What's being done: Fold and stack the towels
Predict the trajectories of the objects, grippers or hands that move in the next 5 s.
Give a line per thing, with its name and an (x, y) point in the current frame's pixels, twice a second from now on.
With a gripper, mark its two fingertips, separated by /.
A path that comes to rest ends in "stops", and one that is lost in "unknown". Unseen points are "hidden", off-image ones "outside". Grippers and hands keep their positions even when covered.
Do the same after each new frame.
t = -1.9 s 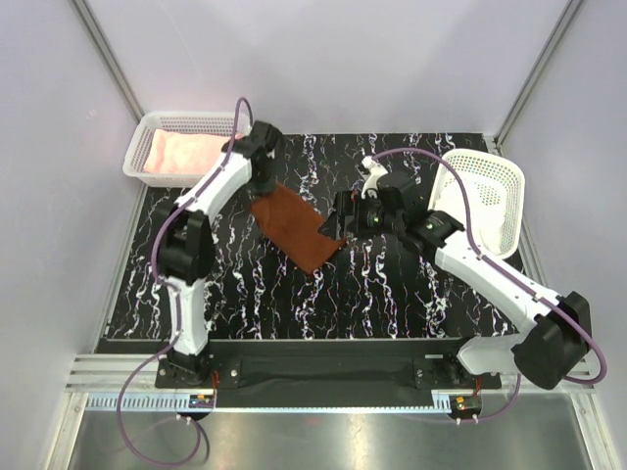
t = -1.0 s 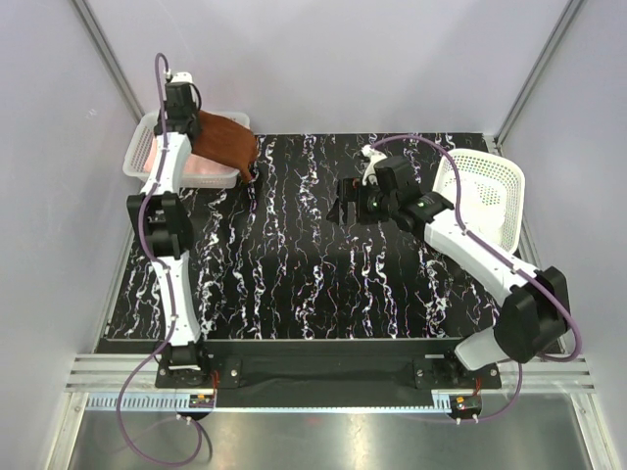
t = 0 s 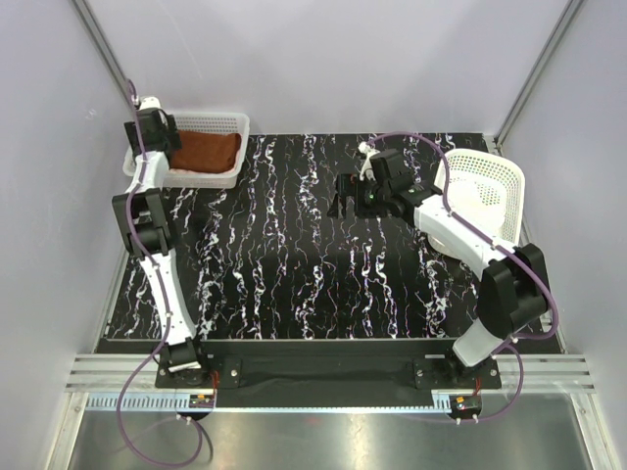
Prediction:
white towel: (468, 219) (468, 219) (468, 219) (474, 194) (413, 239) (386, 259) (386, 259) (381, 252) (359, 225) (320, 228) (307, 238)
robot's left gripper: (142, 147)/(169, 141) (236, 121)/(271, 124) (246, 203)/(278, 208) (224, 202)/(258, 204) (212, 213)/(246, 208) (254, 250)/(280, 248) (299, 288)/(324, 294) (317, 266)/(317, 266) (292, 232)/(292, 232) (262, 228)/(262, 228) (268, 241)/(268, 241)
robot's right gripper: (330, 214)/(357, 213) (419, 159)/(450, 171) (468, 217)/(490, 233) (478, 147)/(478, 147) (338, 186)/(339, 186) (345, 209)/(366, 214) (403, 220)/(424, 226) (410, 225)/(419, 227) (415, 174)/(415, 174) (367, 191)/(367, 191) (349, 166)/(352, 166)

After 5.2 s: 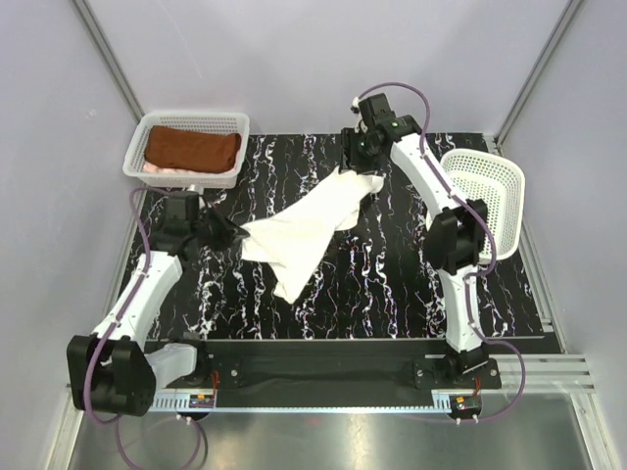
white towel: (306, 227) (271, 227) (275, 224) (281, 223) (298, 241) (304, 256) stops
robot's left gripper: (247, 233)/(247, 233) (217, 222)/(217, 222) (219, 205)/(219, 205) (218, 202)/(218, 202) (250, 238)/(250, 238) (241, 256)/(241, 255) (218, 271)/(238, 259) (220, 287)/(240, 274) (221, 288)/(240, 276) (234, 289)/(251, 278) (245, 306)/(265, 295)
robot's right gripper: (340, 173)/(356, 173) (303, 244)/(321, 242) (258, 266)/(280, 269) (261, 260)/(264, 262) (330, 261)/(330, 261) (317, 268)/(331, 262) (346, 304)/(364, 303) (335, 304)/(352, 308) (351, 298)/(351, 298) (357, 266)/(357, 266) (350, 251)/(350, 251)

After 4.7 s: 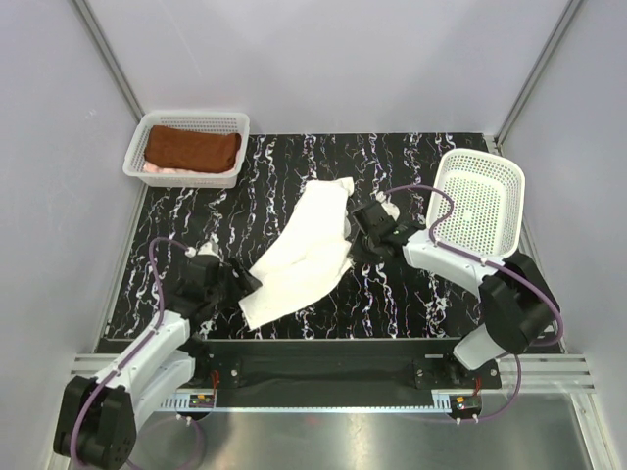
white towel: (304, 255) (307, 251) (314, 242) (321, 232) (339, 206) (354, 218) (309, 204) (325, 171) (328, 187) (328, 192) (328, 195)
robot's left gripper: (240, 294)/(259, 283) (246, 314)/(266, 303) (264, 324)/(275, 319) (276, 292)/(276, 292) (240, 150)/(240, 150) (249, 127)/(249, 127) (240, 90)/(240, 90) (262, 100)/(262, 100) (273, 143)/(273, 143) (279, 196)/(279, 196) (283, 232)/(283, 232)
robot's right gripper: (352, 256)/(352, 256) (350, 249)/(350, 249) (350, 248)/(350, 248) (366, 242)/(366, 242) (464, 126)/(464, 126) (482, 118)/(482, 118) (388, 82)/(388, 82) (387, 85)/(387, 85) (380, 137)/(380, 137) (387, 172)/(387, 172) (388, 203)/(392, 204)

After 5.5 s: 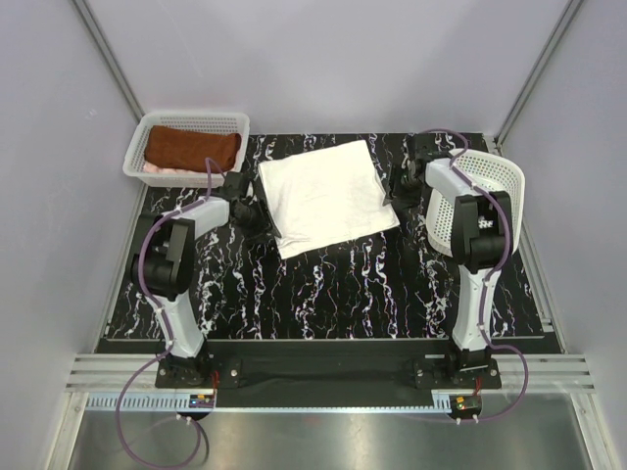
white towel: (327, 198) (326, 202) (324, 207) (318, 220) stops
robot's left gripper: (268, 241)/(279, 235) (270, 242)/(282, 235) (267, 242)/(267, 242) (243, 250)/(259, 245) (249, 260)/(262, 254) (251, 258)/(262, 253) (246, 256)/(257, 250) (248, 259)/(257, 254) (253, 256)/(253, 256) (249, 256)/(252, 254) (245, 256)/(254, 252)
robot's right gripper: (385, 204)/(399, 208) (389, 216)/(397, 218) (384, 237)/(387, 238) (382, 256)/(392, 259) (374, 251)/(381, 254) (373, 255)/(379, 258) (372, 258)/(381, 261) (370, 262)/(378, 266) stops

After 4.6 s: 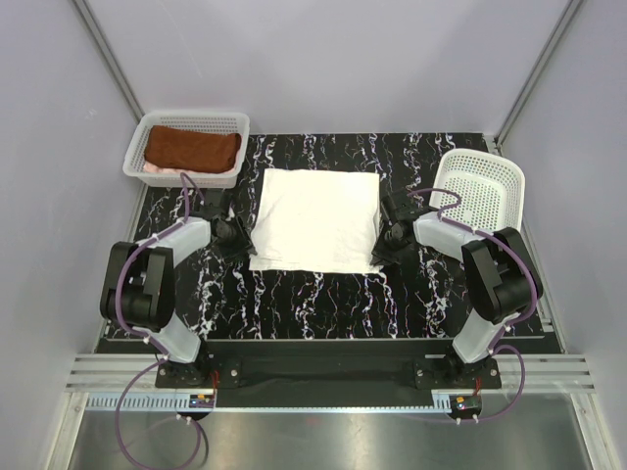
white towel: (317, 221) (317, 221) (317, 221) (317, 220) (318, 225) (318, 234) (318, 240) (319, 241) (319, 246) (319, 250) (319, 255)
robot's left gripper: (244, 258)/(254, 252) (246, 257)/(254, 253) (250, 254)/(251, 253) (250, 250)/(250, 250) (255, 268)/(255, 268) (251, 249)/(251, 249) (254, 283)/(254, 283) (258, 261)/(258, 261) (264, 297)/(264, 297) (256, 270)/(256, 270) (260, 310)/(260, 310)
robot's right gripper: (373, 264)/(373, 264) (374, 263)/(374, 263) (374, 263)/(374, 263) (374, 262)/(374, 262) (379, 265)/(379, 265) (383, 245)/(383, 245) (387, 274)/(387, 274) (387, 258)/(387, 258) (390, 276)/(390, 276) (391, 254)/(391, 254) (393, 282)/(393, 282)

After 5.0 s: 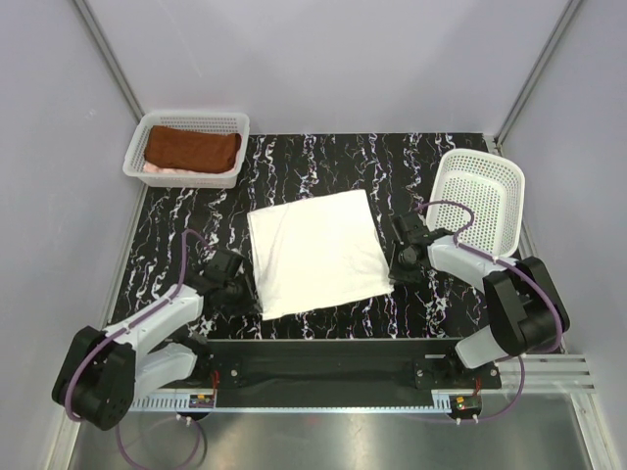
robot's left gripper: (260, 310)/(260, 310) (262, 300)/(262, 300) (269, 321)/(269, 321) (273, 318)/(273, 318) (259, 324)/(268, 320) (235, 241)/(249, 234) (244, 228)/(258, 224) (250, 226)/(256, 225) (241, 217)/(244, 216) (234, 215)/(250, 211) (245, 210)/(255, 209)
robot's right gripper: (393, 282)/(393, 282) (394, 281)/(394, 281) (395, 277)/(395, 277) (396, 272)/(396, 272) (396, 283)/(399, 284) (387, 267)/(391, 268) (376, 275)/(376, 275) (376, 281)/(376, 281) (377, 281)/(377, 281) (361, 235)/(371, 237) (353, 208)/(355, 208)

